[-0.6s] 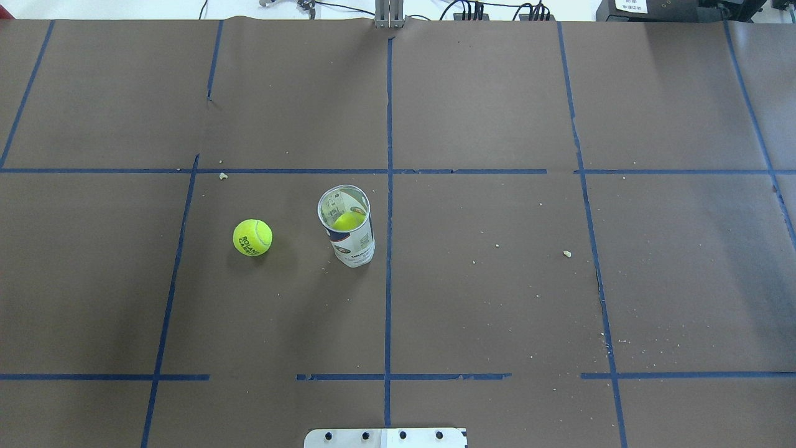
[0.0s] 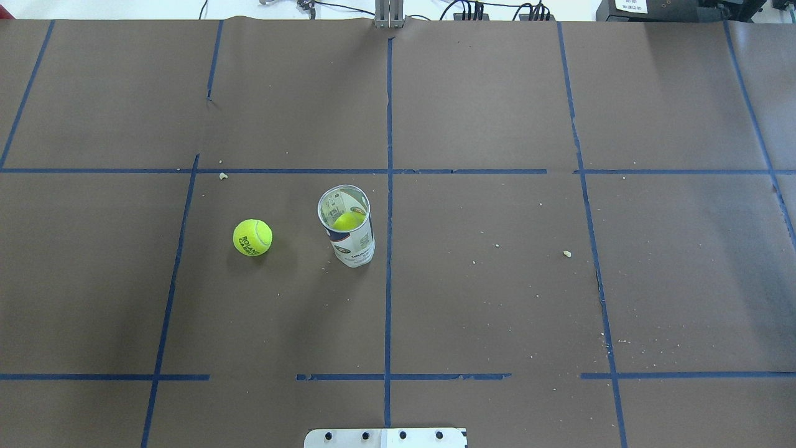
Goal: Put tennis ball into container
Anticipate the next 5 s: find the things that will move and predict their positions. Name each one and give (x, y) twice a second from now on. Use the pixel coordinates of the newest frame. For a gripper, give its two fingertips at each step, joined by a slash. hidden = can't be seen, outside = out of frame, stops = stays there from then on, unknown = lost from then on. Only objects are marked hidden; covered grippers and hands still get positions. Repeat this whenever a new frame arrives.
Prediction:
yellow tennis ball: (252, 238) (252, 238) (252, 238) (253, 237) (254, 236) (255, 236) (255, 236) (256, 236) (256, 236) (250, 226) (215, 184)
robot's left gripper: outside outside outside (30, 146)/(88, 151) (154, 190)/(207, 192) (196, 212)/(244, 208) (225, 238)/(272, 234) (232, 245)/(277, 241) (233, 242)/(278, 238) (240, 236)/(272, 233) (196, 182)/(235, 179)

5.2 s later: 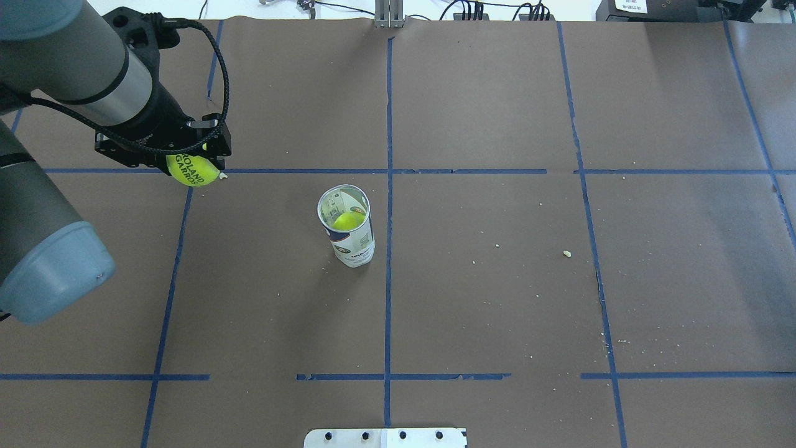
yellow tennis ball: (194, 163) (276, 191) (306, 198) (329, 202) (345, 207) (346, 213) stops
robot's left gripper: (178, 170)/(222, 166) (254, 200)/(298, 189) (321, 210)/(363, 197) (325, 210)/(366, 198) (317, 211)/(367, 196) (308, 211)/(367, 193) (235, 157)/(297, 155) (73, 87)/(132, 103) outside outside outside

